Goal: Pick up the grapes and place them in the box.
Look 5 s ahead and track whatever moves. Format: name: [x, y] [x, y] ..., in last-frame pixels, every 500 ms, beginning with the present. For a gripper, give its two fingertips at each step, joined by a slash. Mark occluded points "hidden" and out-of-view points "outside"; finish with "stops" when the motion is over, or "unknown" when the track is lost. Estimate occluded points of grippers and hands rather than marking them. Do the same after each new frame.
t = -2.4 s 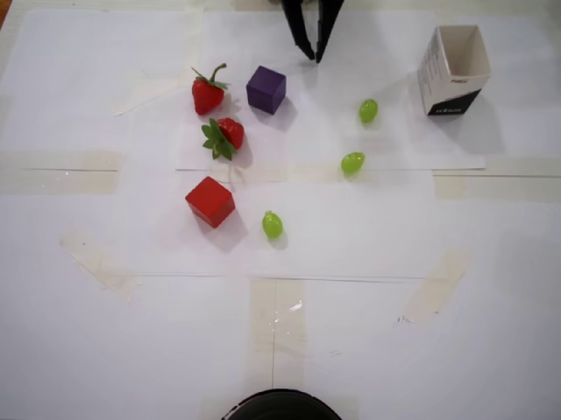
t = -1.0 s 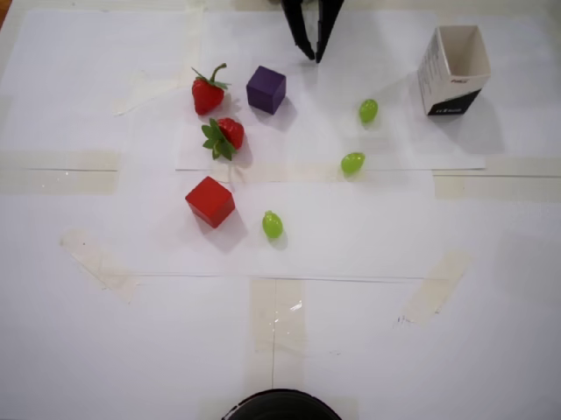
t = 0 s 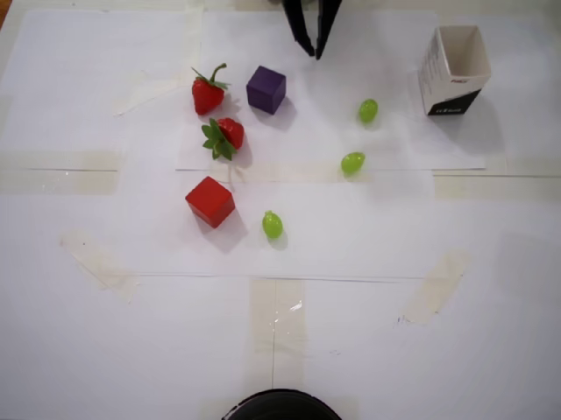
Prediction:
green grape: [368, 110] [368, 110] [368, 110] [368, 110] [368, 110] [368, 110] [375, 109] [410, 63] [453, 28] [486, 16] hidden
black robot gripper: [312, 55]/[318, 59] [326, 74]/[341, 75] [339, 92]/[363, 91] [352, 111]/[386, 108] [350, 118]/[386, 115] [347, 116]/[380, 114] [364, 117]/[385, 116] [398, 74]/[418, 69] [442, 40]/[459, 33] [470, 44]/[492, 32] [451, 76]/[489, 55]

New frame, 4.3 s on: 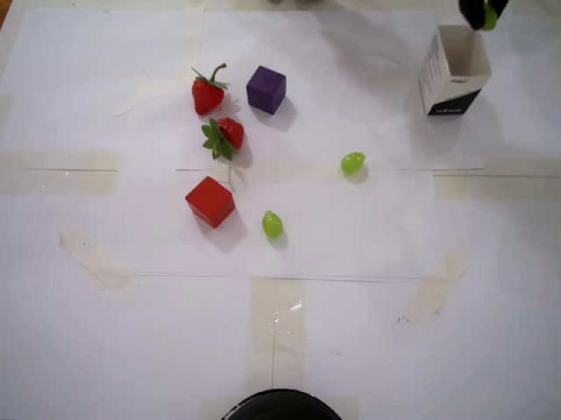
green grape: [352, 163] [352, 163] [352, 163] [352, 163] [352, 163] [352, 163] [359, 169] [362, 171] [363, 171] [369, 172] [382, 157]
black robot gripper: [477, 29]/[493, 21] [459, 67]/[492, 48] [437, 79]/[483, 58] [371, 141]/[409, 127] [347, 160]/[385, 149] [336, 165]/[377, 156] [345, 165]/[375, 159] [345, 173]/[381, 165] [345, 181]/[387, 171] [356, 178]/[386, 171] [372, 159]/[390, 154]

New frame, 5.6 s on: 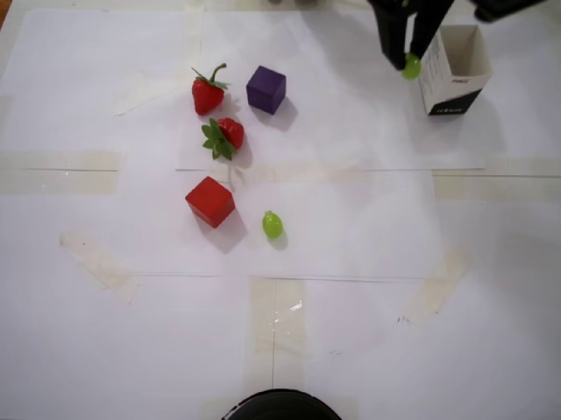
green grape: [410, 66] [466, 7] [461, 50] [458, 75] stops
green grape: [273, 225] [273, 225] [273, 225] [273, 225] [273, 225] [273, 225] [273, 225] [273, 225] [275, 224] [282, 222] [338, 150]
black robot gripper: [400, 69]/[415, 60] [457, 12]/[471, 3] [463, 30]/[484, 15] [451, 44]/[478, 26] [362, 80]/[403, 66] [275, 174]/[326, 160] [251, 223]/[297, 209] [249, 232]/[291, 222] [259, 236]/[295, 230] [271, 234]/[295, 230] [327, 164]/[348, 157]

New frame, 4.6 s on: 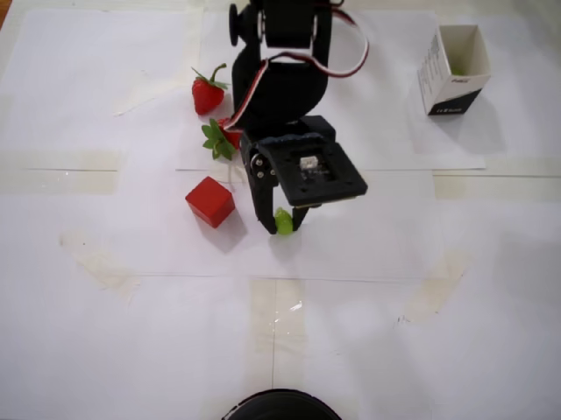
green grape: [283, 221] [352, 132] [447, 23] [467, 29] [454, 61] stops
black robot gripper: [273, 233]/[295, 230] [341, 147]/[362, 138] [438, 38]/[453, 27] [458, 42]/[475, 26] [447, 68]/[473, 40] [490, 19]/[504, 6] outside [312, 45]/[318, 49] [303, 59]/[309, 63] [300, 61]/[305, 66] [300, 62]/[305, 66]

